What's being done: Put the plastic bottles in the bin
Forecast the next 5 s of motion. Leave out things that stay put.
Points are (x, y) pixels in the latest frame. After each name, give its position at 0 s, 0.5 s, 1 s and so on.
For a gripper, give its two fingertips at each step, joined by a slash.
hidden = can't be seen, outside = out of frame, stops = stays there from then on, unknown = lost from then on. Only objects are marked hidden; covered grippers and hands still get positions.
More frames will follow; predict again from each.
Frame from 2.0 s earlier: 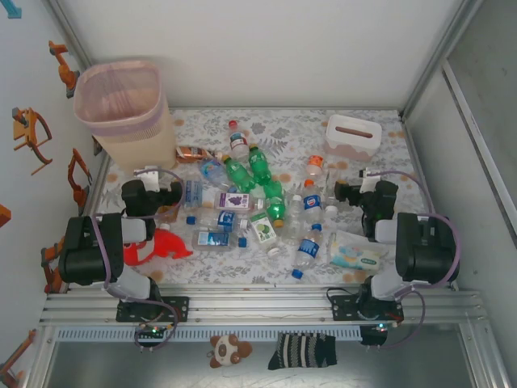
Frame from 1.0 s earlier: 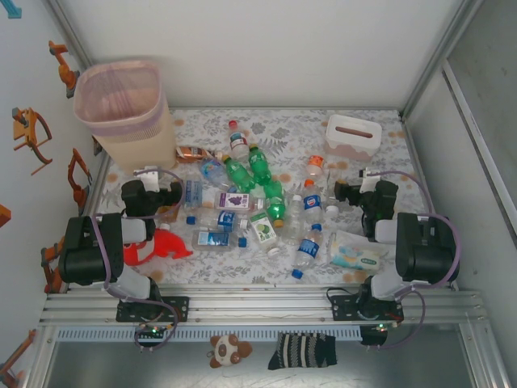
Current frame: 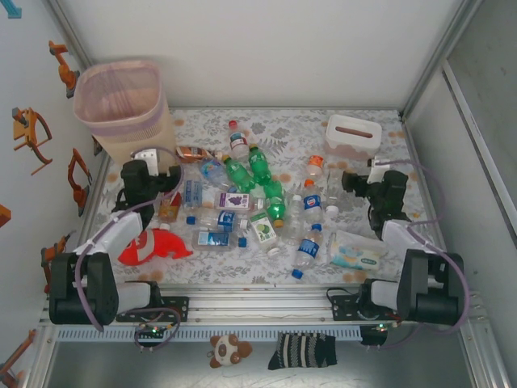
amber tea bottle with white cap: (170, 206) (170, 206) (170, 206) (170, 205) (170, 203) (165, 183) (151, 136) (136, 92) (137, 89) (141, 95) (144, 99)
robot's left gripper: (147, 168)/(175, 168) (148, 191)/(176, 189) (158, 204)/(179, 203) (161, 203)/(180, 202) (163, 203)/(179, 203) (159, 187)/(174, 186) (142, 131)/(159, 130) (121, 79)/(139, 78) (120, 74)/(135, 73) (138, 104)/(151, 102) (144, 120)/(158, 118)

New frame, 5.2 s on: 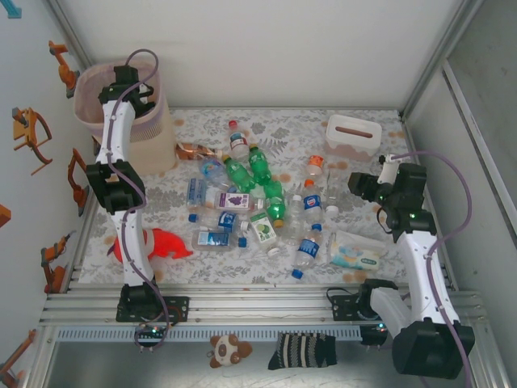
clear bottle with blue cap and pale blue label: (196, 194) (196, 194) (196, 194) (196, 194) (196, 194) (196, 194) (196, 193) (196, 192) (195, 187) (181, 153) (152, 112)
robot's left gripper: (144, 122)/(159, 120) (141, 119)/(160, 116) (136, 101)/(157, 99) (144, 95)/(168, 95) (157, 133)/(181, 134) (183, 173)/(203, 174) (188, 189)/(206, 190) (190, 195)/(203, 195) (186, 188)/(199, 188) (173, 150)/(188, 150) (139, 109)/(156, 110)

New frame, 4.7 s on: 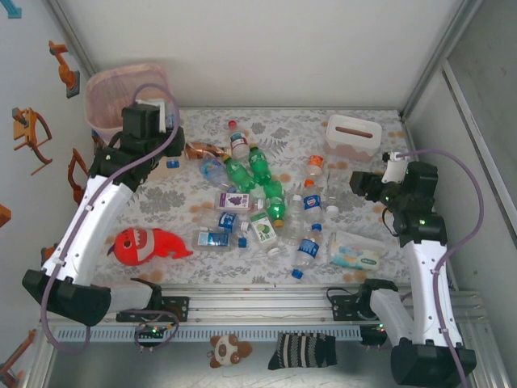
clear bottle with blue cap and pale blue label: (171, 135) (140, 97) (125, 78) (130, 87) hidden hidden hidden hidden hidden hidden hidden
robot's left gripper: (161, 133)/(176, 133) (124, 93)/(142, 93) (115, 73)/(131, 72) (128, 89)/(141, 88) (125, 93)/(136, 91) (128, 110)/(139, 107) (133, 122)/(144, 118) (131, 130)/(148, 124) (129, 124)/(148, 117) (126, 103)/(147, 97) (142, 98)/(166, 96)
robot's right gripper: (353, 173)/(372, 175) (357, 164)/(375, 167) (359, 158)/(378, 160) (360, 158)/(378, 161) (358, 158)/(377, 161) (356, 158)/(373, 162) (354, 157)/(372, 161) stops

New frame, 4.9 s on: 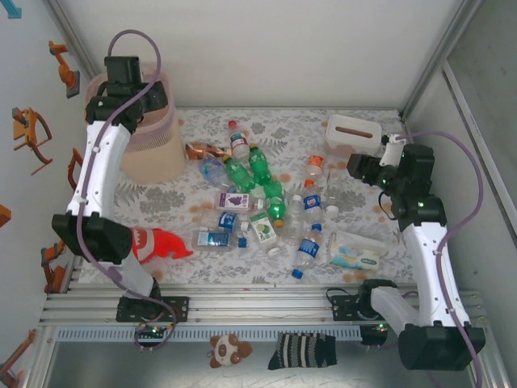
square clear bottle with blue cap and blue label: (217, 240) (217, 240) (217, 240) (217, 240) (217, 240) (218, 240) (219, 239) (221, 238) (224, 215) (221, 173) (189, 119)
robot's left gripper: (134, 97)/(158, 93) (179, 137)/(199, 146) (206, 187)/(214, 207) (214, 218)/(215, 240) (217, 223)/(217, 245) (221, 230)/(220, 252) (222, 234)/(221, 252) (224, 235)/(223, 249) (229, 221)/(230, 235) (225, 168)/(233, 179) (186, 119)/(199, 124)
robot's right gripper: (351, 157)/(369, 160) (350, 161)/(368, 163) (350, 163)/(369, 165) (351, 165)/(370, 166) stops

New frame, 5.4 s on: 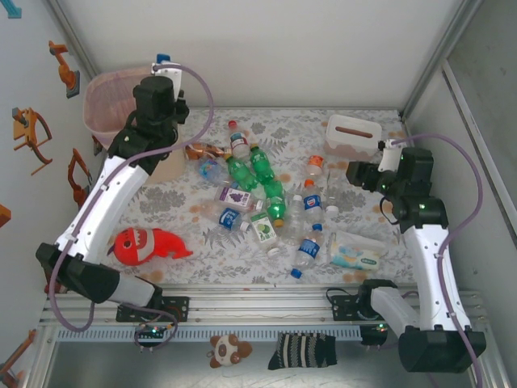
pink-lined beige bin: (136, 124) (136, 124) (136, 125) (136, 125) (136, 126) (135, 126) (133, 125) (134, 126) (138, 128) (144, 129) (155, 130)
square clear bottle with blue cap and blue label: (166, 87) (141, 81) (126, 91) (120, 107) hidden hidden hidden hidden hidden hidden hidden
brown coffee bottle: (206, 151) (206, 151) (206, 151) (206, 151) (206, 151) (206, 151) (206, 151) (207, 151) (208, 151) (213, 150) (223, 146)
clear bottle with red cap and red label: (238, 141) (238, 141) (238, 141) (238, 141) (238, 141) (238, 141) (238, 141) (239, 141) (240, 141) (241, 137) (242, 129)
green bottle with yellow cap: (262, 164) (262, 164) (262, 164) (262, 164) (262, 164) (262, 164) (262, 164) (262, 164) (262, 164) (268, 164) (280, 163)
robot's left gripper: (155, 86)/(170, 89) (130, 73)/(143, 75) (117, 86)/(128, 87) (107, 113)/(119, 113) (115, 126)/(126, 125) (116, 132)/(127, 131) (119, 145)/(132, 142) (120, 140)/(140, 135) (143, 138)/(164, 134) (169, 134)/(187, 131) (194, 143)/(210, 142)

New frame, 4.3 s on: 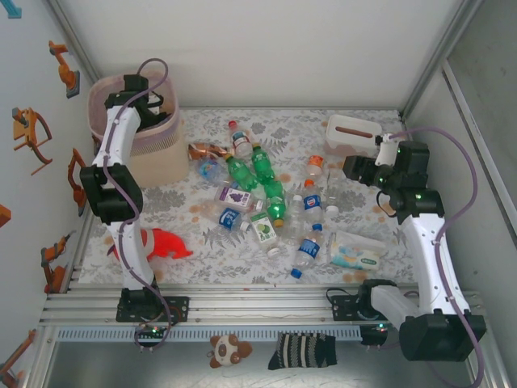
pink-lined beige bin: (140, 129) (151, 130) (162, 131) (171, 132) (167, 137) (157, 147) (162, 135) (165, 131) stops
brown coffee bottle: (209, 151) (219, 147) (229, 144) (237, 141) stops
clear bottle with red cap and red label: (241, 141) (242, 132) (243, 123) (244, 117) (246, 119) (250, 122) (250, 127) stops
bluish bottle with colourful label: (216, 172) (222, 175) (228, 177) (234, 179) stops
green bottle with yellow cap: (242, 173) (247, 169) (252, 165) (256, 162) stops
green bottle with yellow cap: (263, 164) (275, 164) (288, 163) (298, 163) stops
robot's left gripper: (159, 135)/(178, 131) (190, 141)/(205, 140) (186, 128)/(203, 129) (180, 117)/(200, 120) (191, 144)/(213, 149) (191, 175)/(212, 171) (183, 151)/(207, 149) (177, 145)/(201, 143) (168, 178)/(186, 167) (184, 215)/(198, 198) (201, 223)/(214, 204)

